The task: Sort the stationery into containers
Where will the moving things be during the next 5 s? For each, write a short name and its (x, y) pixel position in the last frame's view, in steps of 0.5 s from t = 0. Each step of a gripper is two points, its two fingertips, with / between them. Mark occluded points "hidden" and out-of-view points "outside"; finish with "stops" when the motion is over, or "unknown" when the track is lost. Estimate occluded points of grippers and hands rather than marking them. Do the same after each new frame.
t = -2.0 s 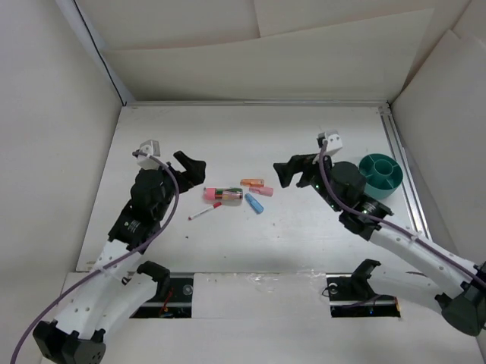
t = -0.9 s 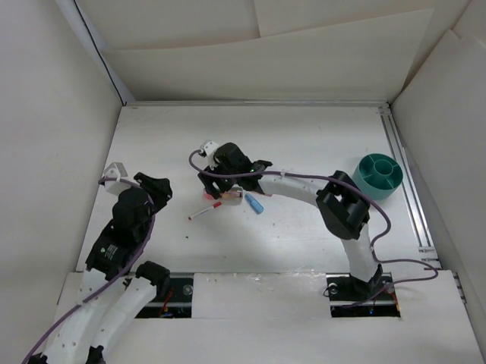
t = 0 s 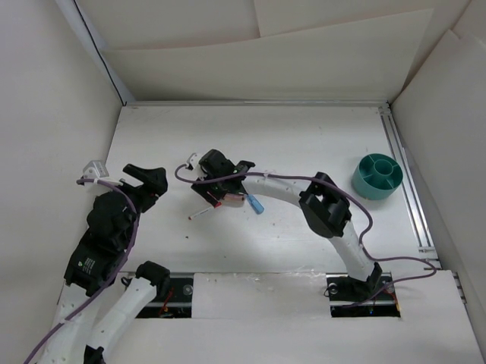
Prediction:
clear tube with pink cap: (225, 196) (226, 195) (227, 192) (257, 145) (332, 132) (383, 140) (387, 154) (386, 163) (382, 167) hidden (384, 168)
robot's left gripper: (143, 184)/(164, 168) (144, 184)/(166, 169) (146, 184)/(167, 169) (164, 180)/(183, 169) (201, 188)/(216, 182) (215, 198)/(231, 196) (218, 197)/(234, 196) (217, 197)/(233, 195) (211, 200)/(227, 197) (207, 196)/(217, 193) (173, 180)/(182, 174)
robot's right gripper: (208, 200)/(217, 187) (211, 199)/(218, 189) (211, 194)/(217, 185) (252, 130)/(262, 125) (344, 116)/(357, 119) (390, 137)/(400, 146) (399, 145)/(409, 154) (390, 153)/(400, 161) (389, 148)/(401, 159) (313, 135)/(313, 135) (220, 193)/(222, 191)

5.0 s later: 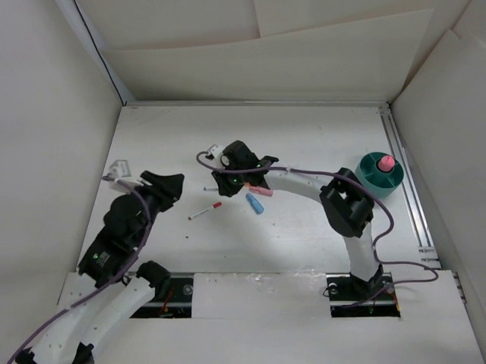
white marker with red cap: (205, 211) (205, 211) (205, 211) (204, 210) (208, 202) (213, 201) (241, 180) (267, 162) (275, 169) (281, 175) (279, 176)
robot's left gripper: (173, 180)/(182, 174) (146, 175)/(156, 168) (144, 175)/(155, 168) (145, 176)/(156, 168) (148, 177)/(159, 170) (151, 180)/(162, 172) (181, 177)/(193, 172) (216, 171)/(227, 167) (251, 165)/(262, 163) (268, 164)/(280, 163) (273, 159)/(281, 159)
robot's right gripper: (220, 193)/(222, 191) (209, 204)/(213, 197) (211, 205)/(215, 196) (212, 210)/(217, 201) (216, 207)/(217, 206) (221, 207)/(222, 206) (242, 190)/(243, 188) (284, 170)/(286, 170) (303, 178)/(305, 178) (286, 192)/(288, 191) (282, 194)/(284, 193)

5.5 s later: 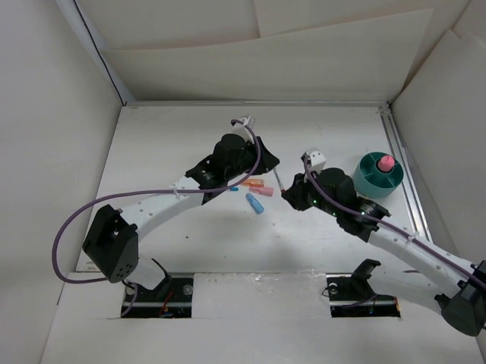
white marker with red cap: (277, 177) (277, 177) (271, 176) (263, 180) (264, 190) (266, 192) (266, 193) (268, 186) (317, 155) (381, 158) hidden
robot's left gripper: (274, 160)/(278, 160) (275, 161)/(280, 161) (265, 155)/(270, 155) (254, 161)/(258, 162) (260, 170)/(264, 171) (262, 173)/(265, 174) (262, 172)/(266, 173) (253, 170)/(264, 174) (240, 173)/(254, 176) (249, 199)/(262, 202) (253, 202)/(265, 205)
robot's right gripper: (282, 193)/(284, 192) (281, 192)/(282, 192) (276, 189)/(286, 185) (270, 197)/(278, 188) (265, 191)/(269, 184) (259, 184)/(263, 179) (257, 184)/(258, 182) (260, 179)/(261, 178) (305, 144)/(307, 144) (396, 147)/(398, 149) (407, 165)/(408, 167)

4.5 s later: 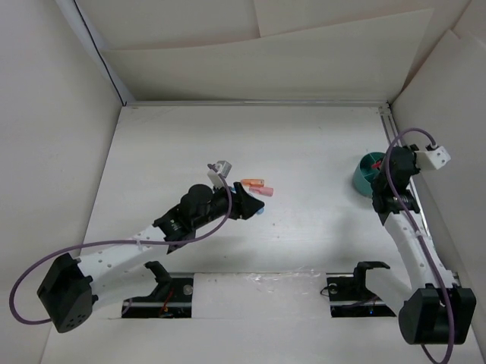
white marker with red cap: (387, 159) hidden hidden hidden hidden (382, 185) stops
robot's left gripper: (251, 200)/(263, 202) (253, 202)/(265, 205) (253, 203)/(265, 206) (253, 203)/(265, 207) (251, 201)/(263, 205) (231, 199)/(240, 198) (198, 187)/(206, 185) (167, 188)/(175, 184) (160, 187)/(168, 183) stops
robot's right gripper: (401, 150)/(403, 153) (407, 166)/(408, 168) (406, 170)/(407, 172) (398, 173)/(399, 175) (395, 166)/(399, 173) (334, 143)/(334, 143) (224, 177)/(226, 176) (209, 180)/(216, 173) (208, 192)/(214, 184) (209, 197)/(216, 189) (207, 201)/(214, 190)

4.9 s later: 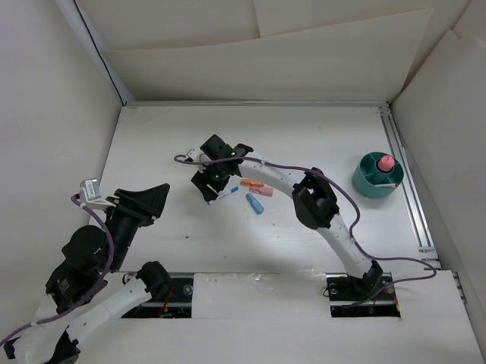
white marker with blue cap: (222, 196) (222, 196) (223, 196) (225, 201) (223, 201) (280, 155) (360, 163) hidden hidden hidden hidden
robot's left gripper: (160, 187)/(168, 183) (159, 188)/(167, 184) (159, 188)/(167, 184) (143, 184)/(151, 179) (135, 184)/(144, 179) (172, 185)/(182, 182) (222, 198)/(233, 198) (234, 207)/(246, 207) (237, 207)/(248, 209) stops
robot's right gripper: (206, 200)/(213, 190) (212, 203)/(219, 192) (210, 204)/(215, 195) (211, 197)/(212, 195) (210, 194)/(211, 193) (257, 128)/(259, 127) (391, 145)/(393, 147) (415, 165)/(416, 167) (416, 166)/(417, 168) (412, 167)/(413, 169) (408, 167)/(409, 169)

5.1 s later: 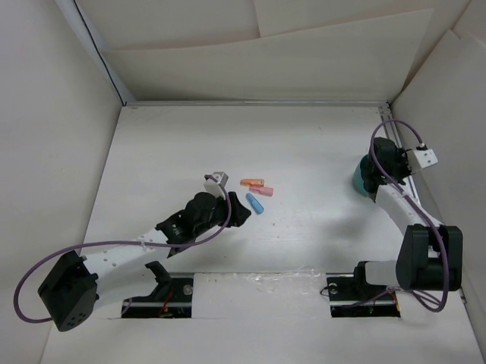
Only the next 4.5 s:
short blue highlighter: (254, 203) (254, 203) (254, 203) (254, 203) (254, 203) (254, 203) (254, 203) (252, 205) (251, 208) (270, 186)
robot's left gripper: (238, 209)/(249, 211) (237, 209)/(247, 210) (234, 195)/(239, 194) (244, 196)/(253, 195) (246, 197)/(256, 196) (245, 197)/(255, 196) (245, 195)/(254, 194) (246, 195)/(252, 194) (245, 198)/(251, 197) (261, 176)/(267, 175)
robot's right gripper: (408, 165)/(410, 168) (404, 154)/(408, 160) (345, 137)/(345, 137) (308, 153)/(316, 154) (302, 157)/(310, 158) (301, 158)/(309, 158) (301, 158)/(309, 158) (301, 158)/(309, 158) (302, 157)/(310, 157) (322, 152)/(331, 153)

